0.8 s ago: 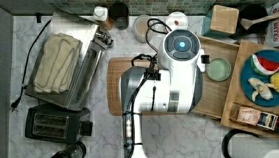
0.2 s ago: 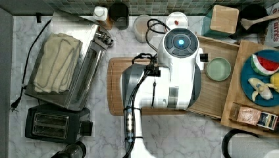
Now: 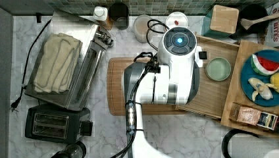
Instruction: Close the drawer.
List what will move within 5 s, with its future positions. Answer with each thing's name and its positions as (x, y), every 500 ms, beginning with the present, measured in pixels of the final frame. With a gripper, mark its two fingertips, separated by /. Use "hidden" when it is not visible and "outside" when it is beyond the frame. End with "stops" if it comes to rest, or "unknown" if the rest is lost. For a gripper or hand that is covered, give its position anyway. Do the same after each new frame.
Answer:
wooden drawer: (209, 77) (209, 77) (209, 77) (209, 77) (209, 77) (209, 77) (212, 78) (217, 79) (232, 82) (246, 86) (253, 87)
small green bowl: (218, 69) (218, 69) (218, 69) (218, 69) (218, 69) (218, 69) (221, 70) (226, 71) (233, 72) hidden hidden
gripper: (169, 71)/(166, 68) (167, 64)/(164, 62) (165, 65)/(162, 64) (166, 62)/(163, 61) (166, 59)/(162, 58) (166, 61)/(163, 60) (170, 61)/(166, 60) (184, 63)/(181, 63) (198, 67)/(194, 66) (212, 70)/(208, 69) (219, 71)/(216, 71)

